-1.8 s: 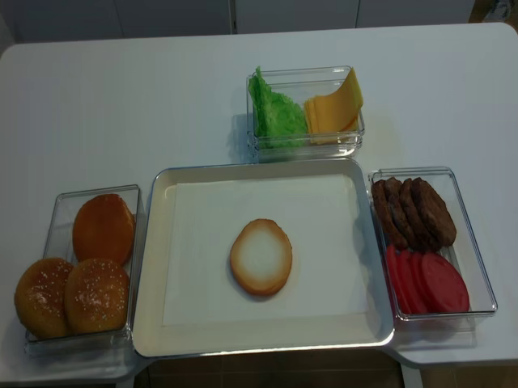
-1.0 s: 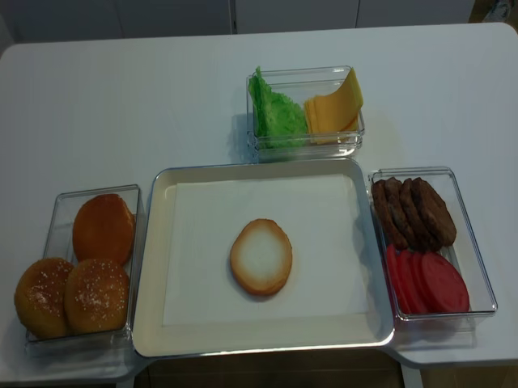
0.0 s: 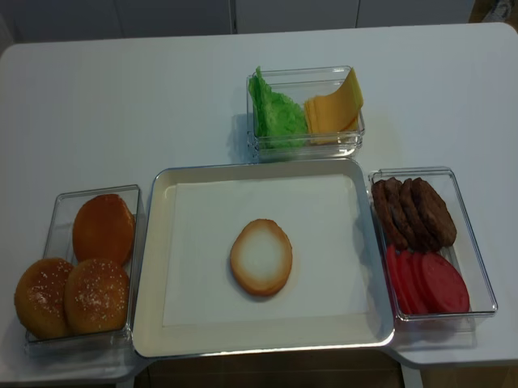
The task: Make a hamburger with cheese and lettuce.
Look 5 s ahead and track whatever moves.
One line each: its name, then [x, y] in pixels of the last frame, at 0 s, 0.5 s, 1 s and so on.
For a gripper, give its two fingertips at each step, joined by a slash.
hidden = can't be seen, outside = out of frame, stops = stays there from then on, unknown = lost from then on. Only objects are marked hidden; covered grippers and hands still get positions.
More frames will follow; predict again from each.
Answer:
green lettuce leaf: [265, 107] [265, 107] [265, 107] [265, 107] [265, 107] [265, 107] [265, 107] [265, 107] [266, 104] [273, 85] [291, 63]
black robot gripper: outside outside [460, 168]/[467, 147] [350, 52]/[352, 35] [277, 58]/[278, 45] [255, 77]/[255, 65] [257, 87]/[258, 70] [261, 93]/[263, 74] [262, 91]/[264, 77] [270, 64]/[271, 53] [287, 40]/[288, 27]

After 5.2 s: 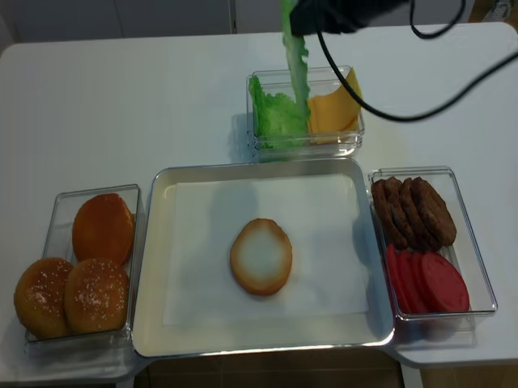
green lettuce leaf: [296, 57] [305, 140] [313, 210] [305, 228] [289, 245] [281, 243] [277, 249] [269, 253] [265, 254] stops
black robot gripper: [293, 32]/[293, 19] [298, 115]/[298, 102] [302, 185]/[302, 172] [289, 200]/[288, 187] [260, 221]/[260, 208] [258, 214]/[258, 202] [254, 223]/[253, 209] [247, 232]/[251, 207] [287, 221]/[287, 186] [362, 224]/[355, 188] [434, 275]/[430, 246]

